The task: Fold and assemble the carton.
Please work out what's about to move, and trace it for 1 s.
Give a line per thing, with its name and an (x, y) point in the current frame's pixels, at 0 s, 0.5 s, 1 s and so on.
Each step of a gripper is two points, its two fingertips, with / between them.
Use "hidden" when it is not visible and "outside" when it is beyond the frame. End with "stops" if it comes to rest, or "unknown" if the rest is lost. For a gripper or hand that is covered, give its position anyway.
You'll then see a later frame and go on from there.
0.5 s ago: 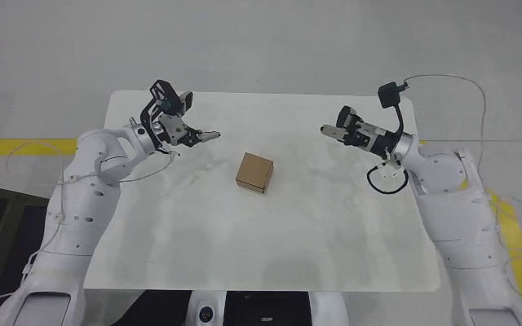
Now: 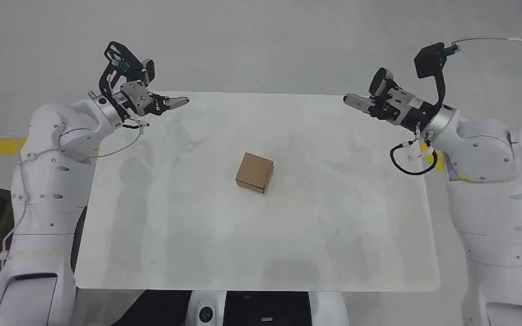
robot's right gripper: (345, 100)/(369, 76) (354, 82)/(387, 53) (354, 82)/(387, 53)

